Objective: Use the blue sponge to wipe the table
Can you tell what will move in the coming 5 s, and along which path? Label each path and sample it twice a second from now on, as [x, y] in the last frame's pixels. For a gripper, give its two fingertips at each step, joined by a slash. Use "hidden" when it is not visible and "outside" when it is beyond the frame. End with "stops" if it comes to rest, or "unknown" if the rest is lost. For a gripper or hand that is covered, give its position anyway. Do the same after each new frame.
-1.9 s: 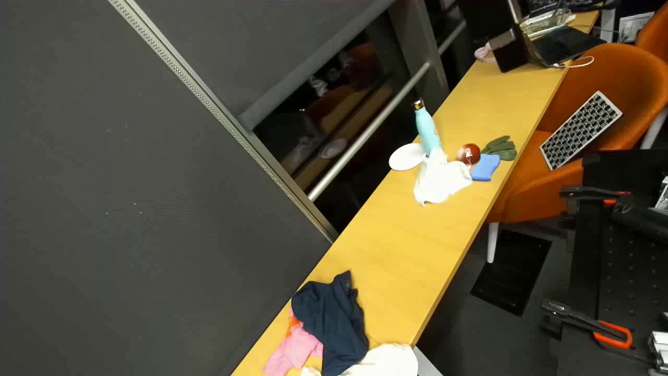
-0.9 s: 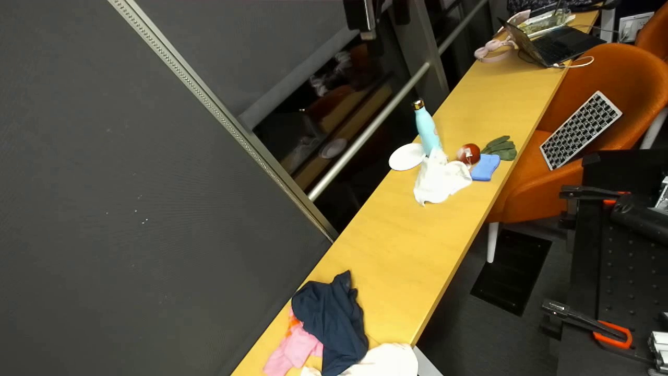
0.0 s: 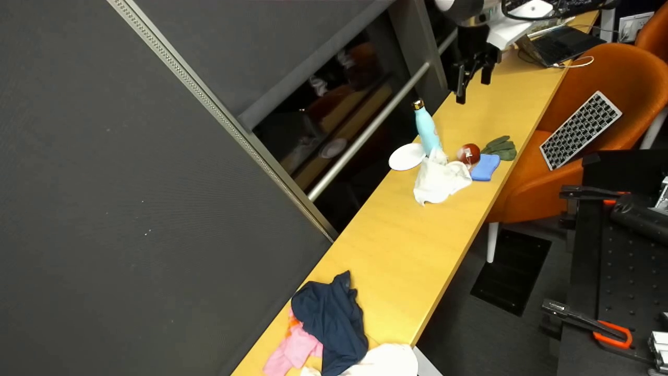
blue sponge: [485, 167] [485, 167] [485, 167] [485, 167] [485, 167] [485, 167] [485, 167] [479, 168] [476, 168] [472, 172] [467, 181]
red plush radish with green leaves: [486, 151] [486, 151] [486, 151] [486, 151] [486, 151] [486, 151] [486, 151] [481, 152] [477, 153] [473, 156] [470, 159]
gripper: [485, 84]/[463, 102] [483, 133]/[462, 146] [477, 159]/[457, 171] [492, 157]/[471, 168] [500, 152]/[476, 163] [499, 155]/[476, 166] [500, 161]/[477, 171] [495, 162]/[476, 170] [487, 163]/[480, 166] [476, 170]/[475, 171] [475, 178]/[473, 178]

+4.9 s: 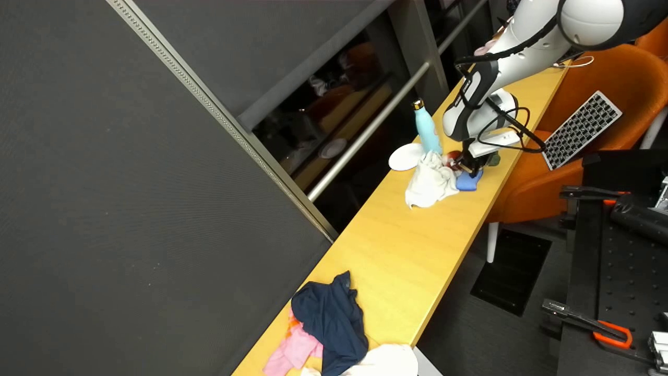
blue sponge: [469, 179] [456, 195] [438, 221] [422, 245] [416, 250] [414, 237] [416, 233] stops
white cloth: [430, 182] [422, 187] [418, 189] stops
red plush radish with green leaves: [471, 159] [467, 164] [464, 176] [461, 186] stops
gripper: [475, 176]/[474, 177] [462, 192]/[461, 193] [443, 216]/[442, 217] [429, 241]/[427, 242] [421, 246]/[420, 247] [419, 224]/[417, 225] [423, 204]/[419, 209] [410, 190]/[396, 204] [413, 206]/[394, 222] [427, 205]/[404, 218] [430, 217]/[406, 227]

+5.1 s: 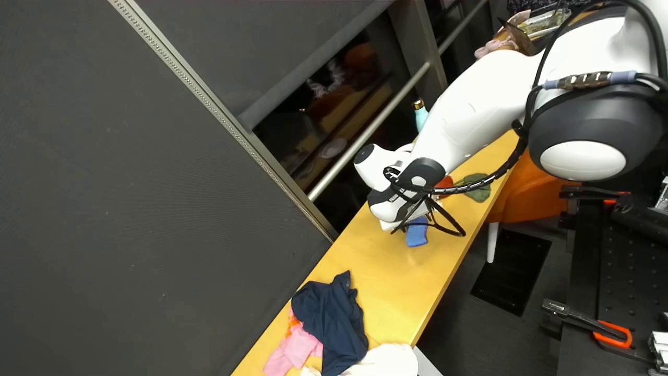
gripper: [429, 218]/[406, 228] [432, 221]/[409, 231] [429, 219]/[405, 229] [428, 219]/[404, 227] [428, 218]/[404, 225] [431, 221]/[407, 226] [428, 223]/[411, 226] [418, 223]/[415, 224] [417, 224]/[417, 224] [419, 220]/[409, 223] [423, 221]/[400, 227]

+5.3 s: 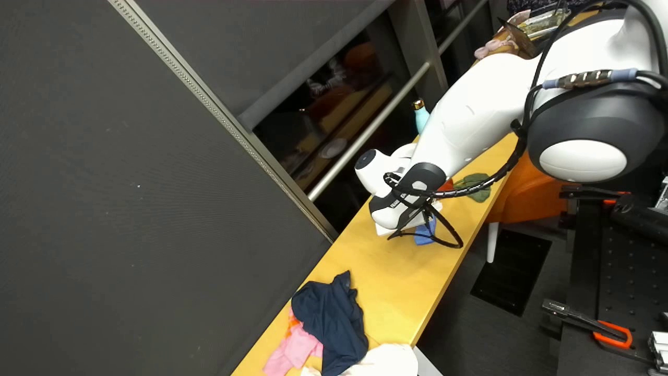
blue sponge: [425, 229] [425, 229] [425, 230] [423, 230] [421, 229] [420, 229] [418, 229] [415, 231] stops
gripper: [427, 225]/[402, 233] [432, 228]/[407, 237] [436, 229]/[411, 239] [432, 231]/[415, 238] [428, 231]/[414, 236] [425, 230]/[416, 234] [423, 227]/[419, 229] [419, 234]/[415, 236] [412, 244]/[408, 247] [421, 220]/[418, 223] [417, 226]/[414, 228]

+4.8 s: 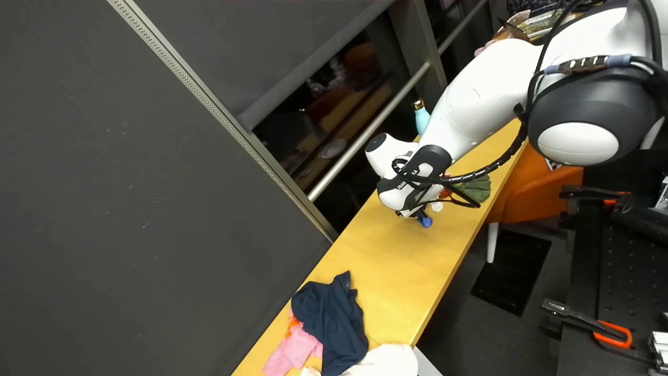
blue sponge: [420, 216] [399, 254] [392, 280] [403, 264] [417, 232] [416, 223] [403, 251] [405, 255] [415, 240] [410, 253] [409, 255]
gripper: [425, 216]/[421, 218] [404, 251]/[401, 254] [391, 289]/[388, 293] [406, 263]/[404, 267] [425, 227]/[423, 231] [421, 219]/[418, 221] [407, 246]/[404, 249] [407, 263]/[403, 266] [427, 230]/[424, 233] [415, 252]/[412, 256] [409, 261]/[407, 265]

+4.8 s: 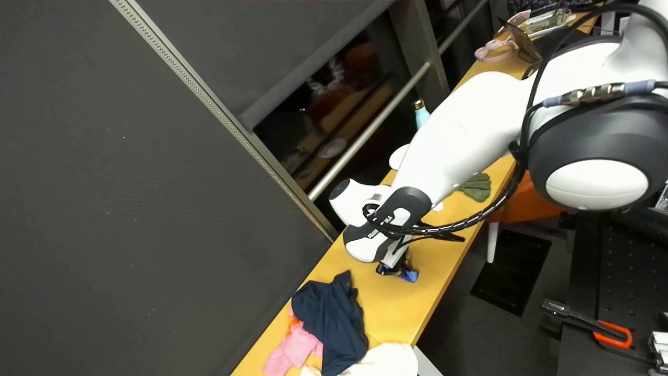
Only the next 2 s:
blue sponge: [402, 272] [420, 229] [423, 222] [425, 216] [427, 211]
gripper: [407, 269]/[405, 273] [425, 228]/[422, 232] [438, 207]/[435, 210] [436, 208]/[429, 216] [423, 185]/[407, 202]

